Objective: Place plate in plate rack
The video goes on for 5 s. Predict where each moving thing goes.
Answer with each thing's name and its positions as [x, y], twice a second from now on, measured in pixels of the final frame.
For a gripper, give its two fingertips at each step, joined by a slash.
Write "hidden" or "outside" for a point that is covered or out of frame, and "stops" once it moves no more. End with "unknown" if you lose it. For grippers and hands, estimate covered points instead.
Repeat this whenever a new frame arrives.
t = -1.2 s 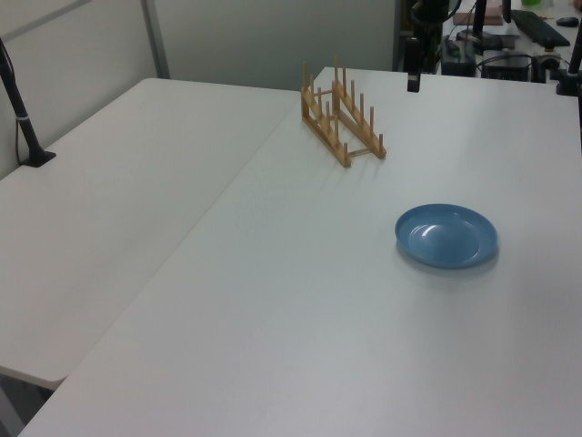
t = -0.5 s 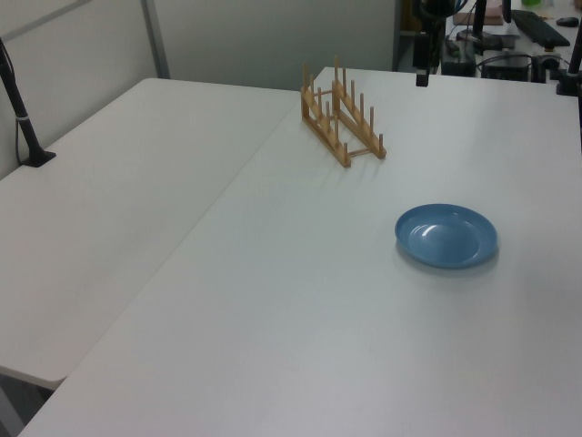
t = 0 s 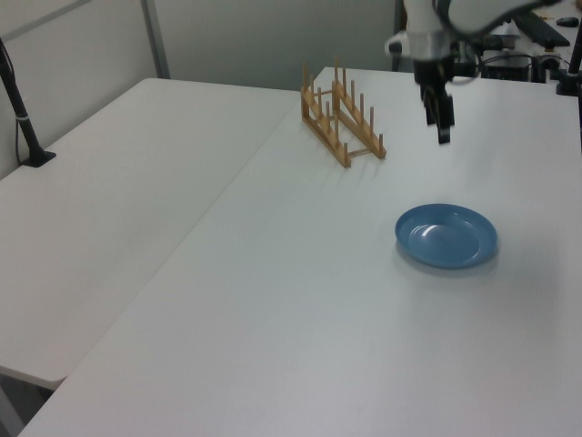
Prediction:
blue plate: [447, 236] [447, 236] [447, 236] [444, 234] [424, 205] [389, 118] [356, 70] [340, 44] [339, 41] [340, 41] [341, 53]
gripper: [432, 124]/[443, 141] [434, 179]/[445, 195] [436, 195]/[440, 203] [438, 206]/[439, 210] [421, 178]/[421, 179] [400, 82]/[400, 83] [374, 35]/[373, 36] [363, 19]/[362, 20] [369, 15]/[368, 16] [371, 22]/[370, 23] [368, 31]/[367, 32]

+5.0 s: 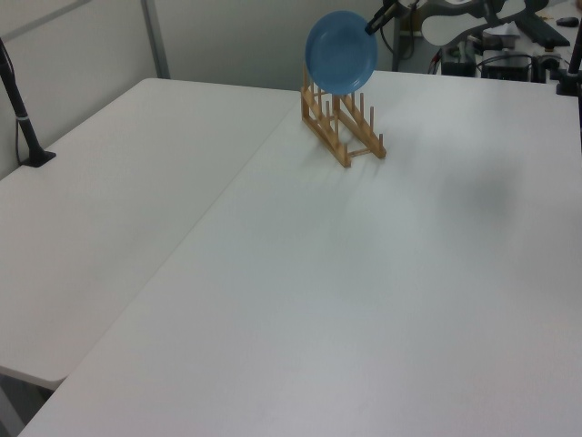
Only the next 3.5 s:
blue plate: [341, 53] [338, 59] [341, 65] [342, 75] [341, 87] stops
gripper: [369, 31]/[368, 32] [365, 38]/[364, 39] [365, 38]/[363, 39] [368, 33]/[360, 44] [367, 19]/[348, 39] [369, 22]/[346, 39] [391, 58]/[369, 77] [429, 57]/[410, 72]

